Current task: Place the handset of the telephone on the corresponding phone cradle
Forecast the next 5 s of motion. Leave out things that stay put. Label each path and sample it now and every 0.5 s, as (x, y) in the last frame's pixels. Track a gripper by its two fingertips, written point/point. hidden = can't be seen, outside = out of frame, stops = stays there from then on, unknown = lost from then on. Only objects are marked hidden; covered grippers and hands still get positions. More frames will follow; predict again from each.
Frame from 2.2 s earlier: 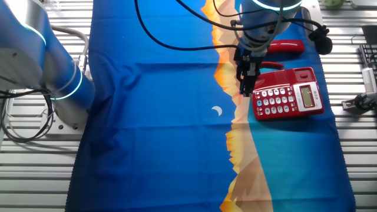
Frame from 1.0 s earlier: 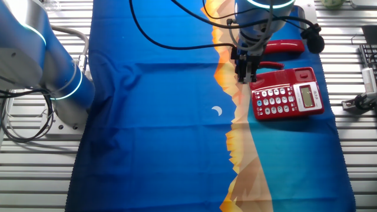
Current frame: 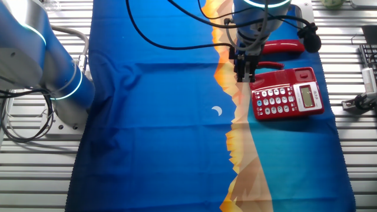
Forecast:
gripper: (241, 81)/(241, 81) (242, 81)/(242, 81) (241, 80)/(241, 80) (245, 78)/(245, 78) (248, 75)/(248, 75) (252, 71)/(252, 71) (254, 68)/(254, 68) (258, 61)/(258, 61) (262, 56)/(262, 56) (264, 53)/(264, 53) (261, 57)/(261, 57)

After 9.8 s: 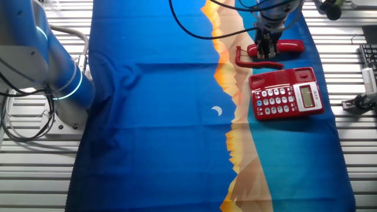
gripper: (261, 58)/(261, 58) (262, 58)/(262, 58) (261, 58)/(261, 58) (261, 58)/(261, 58) (262, 58)/(262, 58) (263, 56)/(263, 56) (268, 52)/(268, 52) (269, 51)/(269, 52) (269, 46)/(272, 53) (269, 41)/(275, 55) (274, 40)/(279, 54)

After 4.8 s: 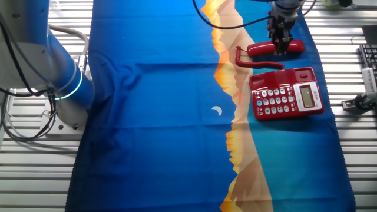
gripper: (272, 40)/(277, 54) (277, 40)/(281, 55) (280, 41)/(283, 55) (282, 38)/(285, 53) (282, 38)/(284, 53) (282, 37)/(285, 53) (282, 36)/(286, 55) (282, 36)/(286, 54) (281, 37)/(284, 55) (280, 38)/(283, 55) (280, 41)/(283, 55)

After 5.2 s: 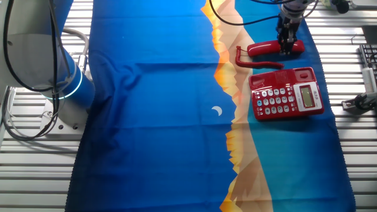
red telephone handset: (276, 48) (276, 48) (276, 48) (276, 47) (275, 47) (276, 47) (276, 44) stops
gripper: (280, 41)/(282, 55) (280, 41)/(282, 55) (280, 41)/(282, 55) (280, 43)/(282, 54) (280, 43)/(282, 54) (280, 42)/(282, 53) (281, 40)/(282, 51) stops

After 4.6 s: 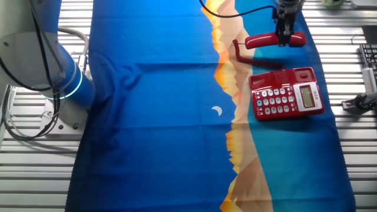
red telephone handset: (275, 39) (276, 42) (277, 44) (278, 46) (279, 48) (280, 51) (281, 55) (281, 58) (283, 60) (283, 63) (284, 66)
gripper: (280, 36)/(281, 46) (279, 38)/(281, 49) (281, 39)/(283, 50) (282, 41)/(285, 52) (283, 43)/(286, 54) (285, 46)/(287, 58) (286, 50)/(288, 62) (286, 52)/(289, 64) (287, 55)/(290, 66) (288, 58)/(291, 70) (288, 60)/(291, 72)

